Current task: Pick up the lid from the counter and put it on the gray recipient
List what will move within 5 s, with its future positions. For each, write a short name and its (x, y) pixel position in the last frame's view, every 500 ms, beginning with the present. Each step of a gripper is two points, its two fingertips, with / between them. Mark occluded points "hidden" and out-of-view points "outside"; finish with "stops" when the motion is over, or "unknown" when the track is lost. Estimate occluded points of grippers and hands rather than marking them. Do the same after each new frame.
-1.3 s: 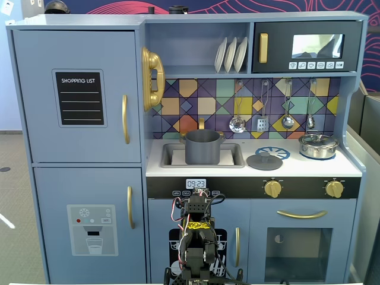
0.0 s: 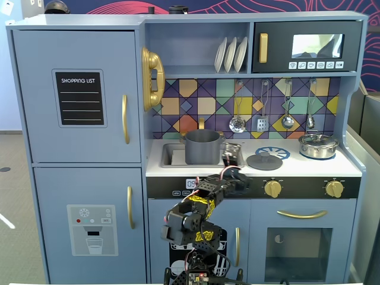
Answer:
gray lid: (264, 161) (264, 161) (264, 161) (264, 161) (265, 161) (268, 159) (266, 153) (243, 126) (217, 115) (203, 122) (203, 129)
black robot gripper: (240, 183)/(246, 184) (241, 174)/(255, 172) (243, 161)/(259, 158) (252, 160)/(267, 157) (259, 158)/(273, 157) (264, 157)/(273, 156) (263, 151)/(269, 150) (239, 123)/(246, 123) (213, 112)/(220, 112) (200, 118)/(207, 118) (199, 126)/(207, 126)

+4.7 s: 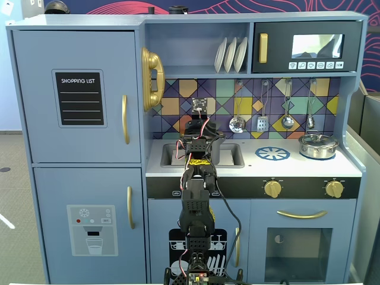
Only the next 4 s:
black robot gripper: (198, 122)/(205, 122) (200, 128)/(207, 128) (200, 129)/(211, 129) (198, 128)/(213, 128) (196, 143)/(210, 143) (198, 184)/(206, 184) (198, 209)/(202, 209) stops

